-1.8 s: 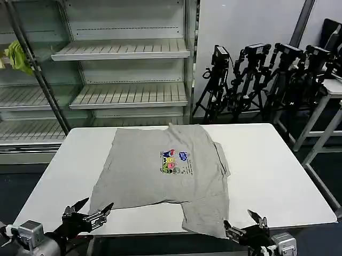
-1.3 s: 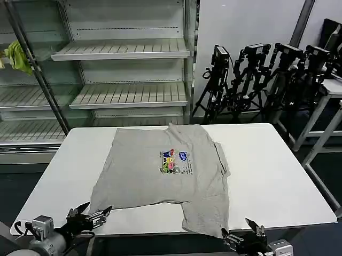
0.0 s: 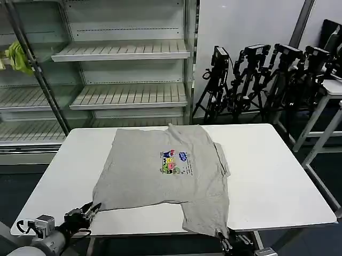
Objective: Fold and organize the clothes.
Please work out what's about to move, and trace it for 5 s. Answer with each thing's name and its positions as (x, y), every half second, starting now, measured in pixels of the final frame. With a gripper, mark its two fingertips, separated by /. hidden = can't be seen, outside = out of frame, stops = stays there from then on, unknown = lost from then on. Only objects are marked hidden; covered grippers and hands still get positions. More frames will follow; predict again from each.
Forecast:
gray printed T-shirt: (165, 174) (165, 174) (164, 175) (163, 176) (162, 175) (162, 169) (162, 161) (161, 158) stops
robot's left gripper: (95, 206)/(98, 206) (97, 208)/(98, 208) (96, 207)/(97, 207) (92, 208)/(93, 209) (90, 203)/(91, 203) (91, 183)/(92, 184) (94, 168)/(95, 168) (97, 159)/(98, 159) (92, 160)/(109, 163) (85, 158)/(102, 162) (86, 172)/(104, 176)
robot's right gripper: (223, 232)/(223, 232) (222, 232)/(222, 232) (224, 230)/(224, 230) (233, 230)/(233, 230) (229, 204)/(229, 204) (225, 179)/(225, 179) (222, 160)/(222, 160) (215, 148)/(215, 148) (204, 151)/(220, 144) (218, 147)/(235, 141) (223, 164)/(241, 158)

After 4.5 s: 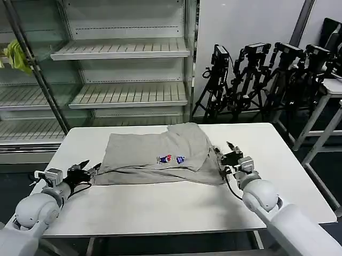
gray printed T-shirt: (161, 157) (161, 157) (161, 157) (162, 157) (163, 157) (165, 163) (167, 169) (168, 176) (169, 186) (169, 190) (169, 190)
robot's left gripper: (85, 158)/(102, 162) (86, 172)/(104, 176) (93, 177)/(110, 180) (96, 175)/(113, 178) (104, 176)/(105, 177) (103, 179)/(104, 179) (102, 186)/(103, 186) (98, 197)/(99, 198) (95, 217)/(96, 217) (83, 219)/(103, 227) (82, 217)/(102, 225)
robot's right gripper: (218, 147)/(235, 141) (223, 164)/(241, 158) (215, 175)/(232, 169) (212, 179)/(226, 174) (219, 181)/(219, 181) (219, 184)/(219, 184) (220, 189)/(220, 189) (230, 205)/(230, 205) (238, 210)/(238, 210) (228, 217)/(246, 205) (229, 212)/(247, 201)

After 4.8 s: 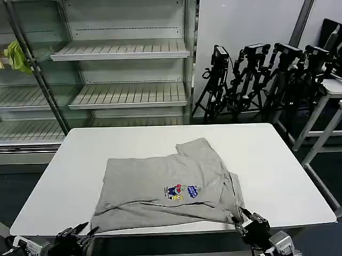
robot's left gripper: (83, 220)/(102, 228) (81, 200)/(101, 207) (82, 169)/(101, 174) (93, 158)/(109, 162) (104, 152)/(120, 156) (108, 153)/(123, 157) (110, 155)/(123, 158) (111, 156)/(119, 158) (114, 157)/(115, 157) (113, 155)/(114, 155) (104, 157)/(119, 162)
robot's right gripper: (228, 217)/(246, 205) (231, 190)/(250, 180) (220, 155)/(237, 150) (202, 132)/(216, 128) (194, 131)/(207, 126) (195, 137)/(209, 132) (197, 141)/(210, 137) (200, 143)/(206, 141) (204, 144)/(204, 144) stops

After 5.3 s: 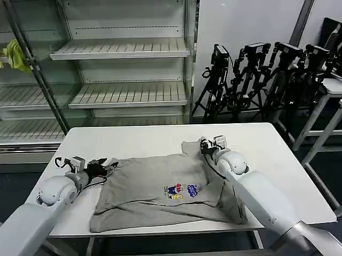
gray printed T-shirt: (169, 190) (169, 190) (169, 190) (169, 190) (169, 190) (169, 190) (169, 190) (169, 189) (169, 189) (170, 192) (170, 198)
robot's left gripper: (105, 157)/(119, 162) (105, 156)/(120, 161) (101, 152)/(117, 156) (104, 155)/(119, 159) (112, 157)/(115, 158) (112, 158)/(113, 159) (113, 156)/(113, 157) (106, 153)/(106, 153) (101, 152)/(102, 152) (102, 164)/(102, 165) (101, 175)/(102, 175)
robot's right gripper: (203, 143)/(203, 143) (204, 143)/(204, 143) (204, 144)/(204, 144) (203, 145)/(203, 145) (204, 145)/(204, 145) (204, 145)/(204, 145) (205, 142)/(205, 142) (208, 141)/(208, 141) (218, 142)/(218, 142) (229, 151)/(229, 151) (227, 164)/(227, 164)

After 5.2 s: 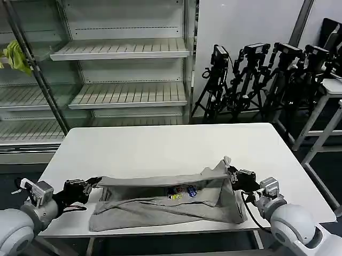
gray printed T-shirt: (170, 201) (170, 202) (171, 203) (171, 203) (172, 203) (172, 203) (173, 203) (175, 202) (175, 202) (158, 197) (122, 196)
robot's left gripper: (100, 176)/(101, 176) (100, 184)/(101, 185) (90, 188)/(107, 199) (89, 183)/(107, 194) (84, 185)/(103, 193) (89, 193)/(108, 196) (102, 202)/(117, 204) (115, 206)/(116, 206) (115, 205)/(116, 205) (98, 195)/(98, 195) (63, 191)/(64, 191)
robot's right gripper: (228, 166)/(228, 166) (226, 170)/(226, 170) (220, 184)/(236, 174) (225, 181)/(242, 172) (239, 148)/(259, 140) (243, 134)/(266, 126) (242, 133)/(267, 125) (243, 135)/(268, 128) (241, 140)/(265, 133) (241, 140)/(265, 133) (239, 141)/(262, 135)

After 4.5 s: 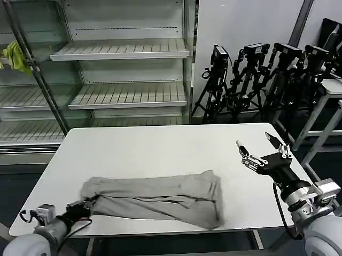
gray printed T-shirt: (158, 197) (122, 196) (127, 196) (139, 196) (143, 196) (148, 196) (149, 196) stops
robot's left gripper: (98, 195)/(98, 195) (63, 191)/(64, 191) (74, 178)/(75, 179) (114, 173)/(115, 173) (143, 175)/(144, 175) (147, 177)/(163, 184) (150, 176)/(167, 184) (127, 171)/(145, 176) (108, 186)/(126, 189) (114, 193)/(125, 194) (122, 194)/(124, 194)
robot's right gripper: (241, 140)/(265, 133) (239, 141)/(262, 135) (241, 143)/(264, 138) (250, 143)/(274, 138) (258, 147)/(281, 142) (258, 151)/(281, 146) (257, 153)/(280, 149) (252, 152)/(275, 148) (250, 151)/(272, 147) stops

